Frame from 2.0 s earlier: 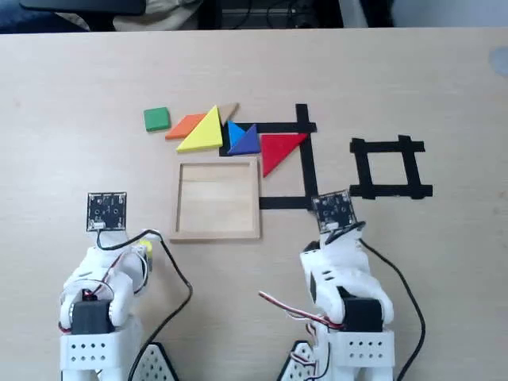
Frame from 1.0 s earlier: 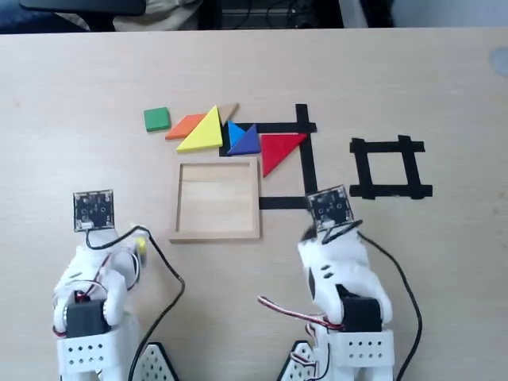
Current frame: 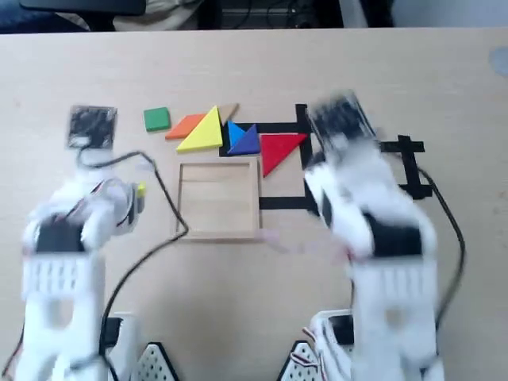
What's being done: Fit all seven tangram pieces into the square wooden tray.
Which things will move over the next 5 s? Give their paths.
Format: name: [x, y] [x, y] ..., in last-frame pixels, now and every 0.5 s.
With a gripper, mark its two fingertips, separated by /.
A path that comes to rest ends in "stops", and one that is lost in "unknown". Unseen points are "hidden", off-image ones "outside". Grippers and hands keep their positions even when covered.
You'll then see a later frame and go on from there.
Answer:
red large triangle: [279, 149] [279, 149] [279, 149] [279, 149] [277, 157] [277, 160] [277, 160] [292, 167] [303, 181] [291, 178] [294, 149]
right gripper: [332, 170]/[359, 159] [302, 155]/[330, 142] [283, 147]/[313, 131] [289, 143]/[315, 130] [291, 147]/[314, 136] [285, 153]/[308, 143] [279, 159]/[304, 149] [298, 167]/[318, 155] [310, 179]/[329, 167] [297, 174]/[317, 162] [301, 150]/[321, 138]

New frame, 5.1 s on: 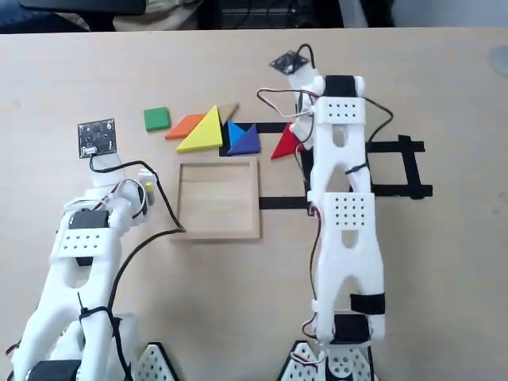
red large triangle: [295, 141] [296, 142] [296, 141] [297, 142] [298, 142] [298, 142] [298, 142] [298, 142] [296, 145] [293, 152] [293, 151]
right gripper: [302, 144]/[322, 132] [296, 146]/[320, 131] [297, 146]/[321, 132] [298, 150]/[322, 135] [306, 155]/[323, 135] [307, 156]/[319, 130] [306, 158]/[316, 131] [303, 158]/[313, 131] [299, 159]/[308, 133] [296, 162]/[304, 139] [298, 156]/[308, 133]

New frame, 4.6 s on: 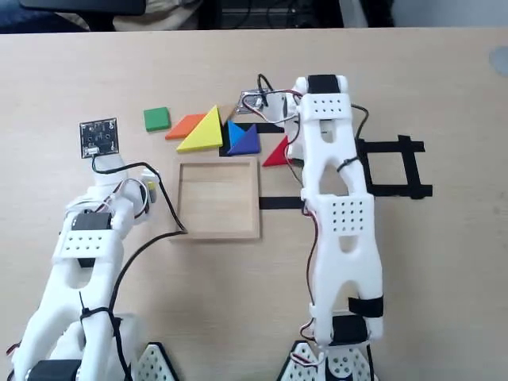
red large triangle: [293, 153] [293, 151] [293, 150] [293, 150] [292, 143] [292, 143] [290, 147] [285, 148] [280, 136] [274, 140] [265, 168]
dark blue medium triangle: [248, 143] [248, 143] [248, 143] [248, 143] [248, 143] [248, 143] [248, 143] [247, 143] [244, 140] [240, 136] [240, 136]
light blue small triangle: [235, 133] [235, 133] [235, 133] [235, 133] [235, 133] [235, 133] [235, 133] [234, 133] [231, 130] [227, 125] [227, 125]
right gripper: [295, 162]/[303, 140] [299, 155]/[309, 132] [297, 154]/[309, 129] [289, 163]/[300, 136] [289, 156]/[301, 129] [291, 156]/[302, 129] [292, 158]/[302, 134] [295, 157]/[302, 137] [297, 143]/[301, 127] [292, 146]/[295, 130] [281, 173]/[285, 156]

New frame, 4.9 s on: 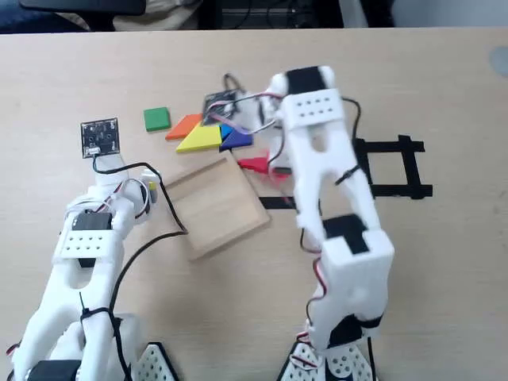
red large triangle: [264, 167] [267, 174] [270, 182] [270, 183] [267, 182] [261, 180] [260, 180] [265, 167] [264, 162] stops
left gripper: [152, 186]/[118, 194] [145, 195]/[112, 202] [139, 205]/[107, 211] [147, 206]/[118, 207] [154, 202]/[125, 203] [156, 201]/[126, 202] [164, 198]/[133, 199] [173, 196]/[140, 198] stops
right gripper: [278, 171]/[281, 156] [293, 177]/[302, 157] [308, 182]/[322, 159] [307, 185]/[319, 161] [295, 185]/[301, 163] [279, 182]/[284, 164] [277, 182]/[282, 164] [261, 179]/[266, 160] [281, 152]/[284, 135] [294, 163]/[297, 143] [289, 151]/[291, 131]

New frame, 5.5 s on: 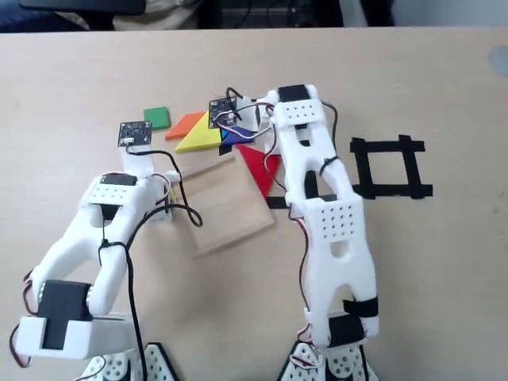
red large triangle: [260, 166] [279, 204] [284, 208] [285, 206] [279, 205] [271, 191] hidden [271, 191] stops
square wooden tray: [217, 202] [217, 202] [220, 203] [224, 204] stops
left gripper: [175, 197]/[142, 198] [175, 197]/[142, 198] [178, 200]/[146, 199] [182, 204]/[151, 201] [182, 204]/[151, 201] [187, 208]/[156, 204] [182, 205]/[151, 203] [158, 203]/[129, 204] [141, 210]/[111, 214] [124, 217]/[92, 225] [117, 220]/[85, 229]
right gripper: [274, 161]/[276, 143] [298, 184]/[304, 167] [318, 187]/[324, 168] [308, 197]/[315, 178] [297, 194]/[304, 178] [273, 186]/[280, 168] [257, 179]/[268, 160] [267, 156]/[291, 135] [262, 167]/[288, 148] [256, 179]/[285, 162] [252, 192]/[281, 175]

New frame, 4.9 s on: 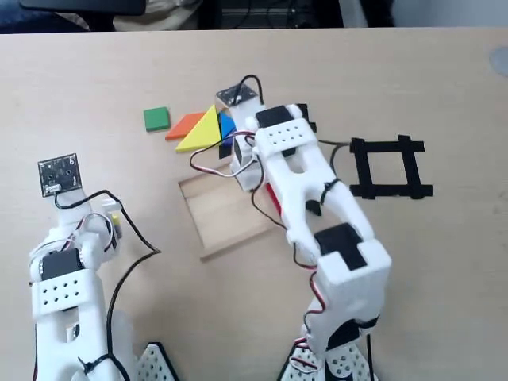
red large triangle: [271, 191] [271, 191] [273, 194] [272, 188] [243, 192] [208, 199] [201, 207] [193, 216] [190, 219] [193, 215] [195, 212]
square wooden tray: [228, 204] [228, 204] [226, 206] [214, 212] stops
right gripper: [252, 190]/[281, 174] [255, 197]/[283, 181] [262, 195]/[278, 186] [265, 186]/[276, 180] [237, 192]/[248, 186] [202, 201]/[214, 195] [193, 209]/[206, 203] [185, 217]/[198, 211] [185, 218]/[200, 210] [198, 210]/[218, 198] [208, 203]/[233, 188]

